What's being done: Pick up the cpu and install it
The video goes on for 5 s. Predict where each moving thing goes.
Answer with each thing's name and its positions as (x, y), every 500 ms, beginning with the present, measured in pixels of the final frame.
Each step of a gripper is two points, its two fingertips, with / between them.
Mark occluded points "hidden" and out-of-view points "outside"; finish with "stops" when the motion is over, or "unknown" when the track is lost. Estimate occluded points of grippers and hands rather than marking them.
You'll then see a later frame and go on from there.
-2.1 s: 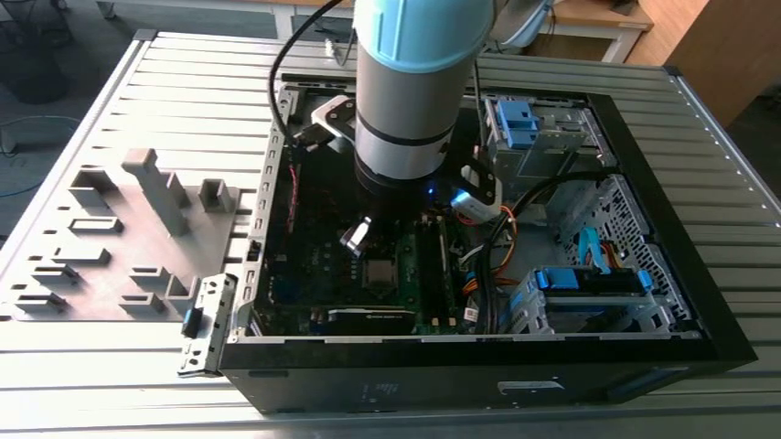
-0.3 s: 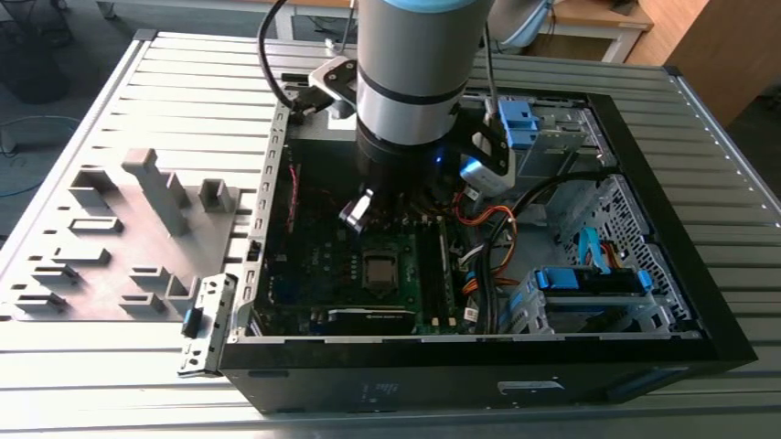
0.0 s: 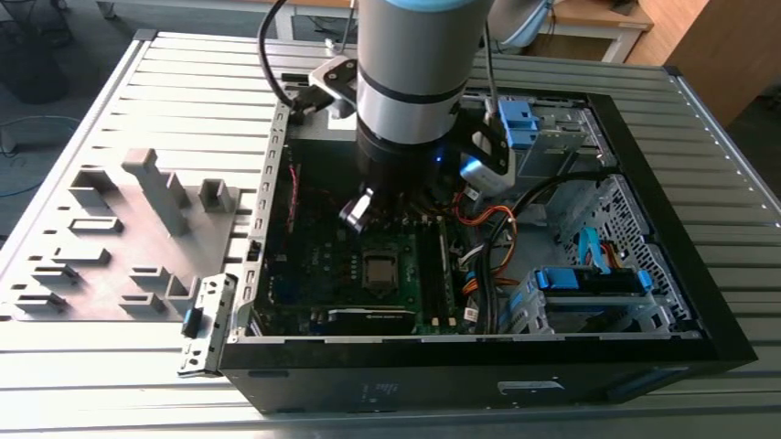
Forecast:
gripper: (390, 230)/(390, 230) (391, 225)/(390, 225) (393, 220)/(393, 220) (401, 217)/(401, 217) (406, 213)/(406, 213) (409, 210)/(408, 210) (408, 210)/(408, 210) stops

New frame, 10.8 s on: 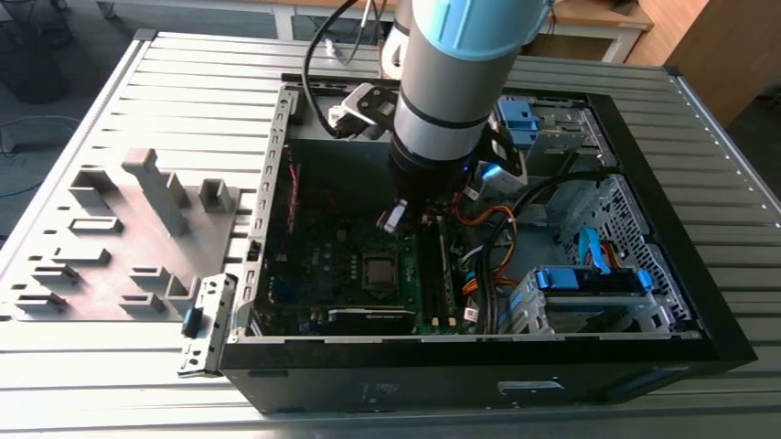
gripper: (408, 230)/(408, 230) (408, 234)/(408, 235) (408, 239)/(408, 239) (407, 245)/(407, 245) (407, 248)/(406, 248) (405, 251)/(405, 251) (403, 254)/(403, 255) (401, 258)/(401, 258) (400, 261)/(400, 261) (400, 264)/(400, 264) (400, 268)/(400, 268)

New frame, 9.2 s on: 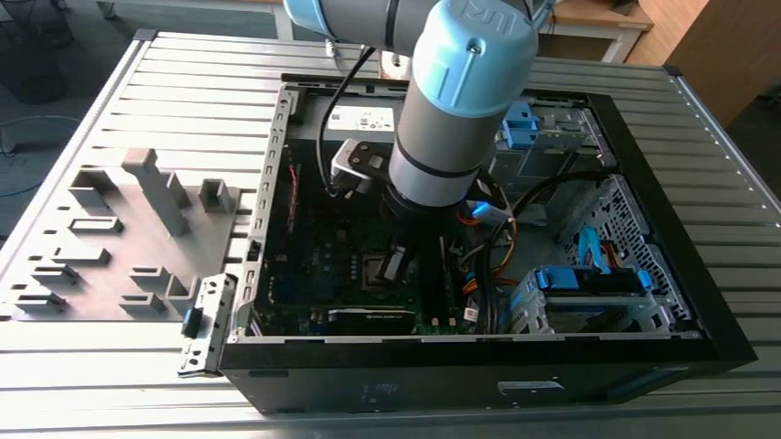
gripper: (397, 273)/(397, 273) (400, 273)/(400, 274) (402, 274)/(402, 274) (402, 276)/(402, 276) (402, 280)/(402, 280) (403, 281)/(403, 281) (405, 281)/(405, 281) stops

